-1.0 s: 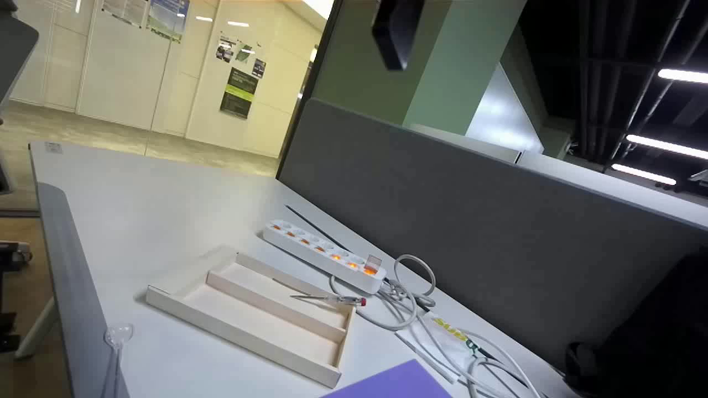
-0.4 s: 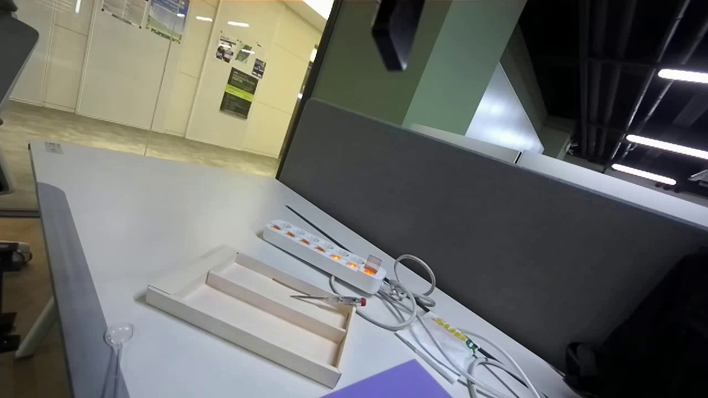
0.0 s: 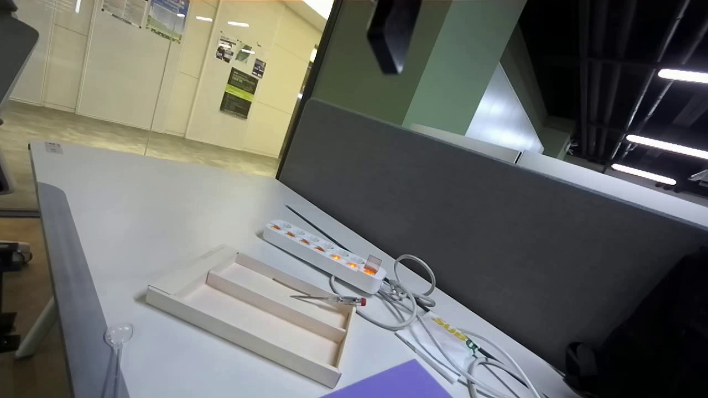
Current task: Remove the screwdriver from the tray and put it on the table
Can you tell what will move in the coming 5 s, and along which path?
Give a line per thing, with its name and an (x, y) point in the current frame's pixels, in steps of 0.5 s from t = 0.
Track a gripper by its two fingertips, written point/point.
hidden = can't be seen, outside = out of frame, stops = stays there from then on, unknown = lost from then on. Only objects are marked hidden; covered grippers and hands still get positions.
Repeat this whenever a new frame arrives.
clear screwdriver with red cap: (333, 300) (333, 300) (333, 300) (333, 300) (333, 300) (333, 300) (333, 300) (333, 300) (347, 300) (381, 302) (415, 316)
gripper: outside/(399, 51) (620, 193)/(405, 181) (536, 259)/(433, 240) (432, 277)/(384, 249) (409, 283)/(369, 254) (406, 287)/(371, 259) (387, 301)/(362, 275) (380, 310)/(362, 289) (357, 304)/(352, 297) (396, 301)/(392, 294) (455, 322)/(449, 314)

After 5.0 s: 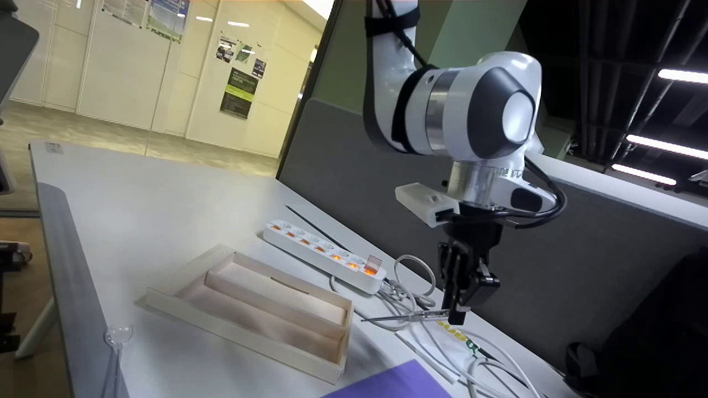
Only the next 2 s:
clear screwdriver with red cap: (415, 316) (399, 354) (382, 385) (366, 397) (371, 397)
gripper: (455, 322)/(449, 314) (431, 378)/(428, 365) outside outside outside

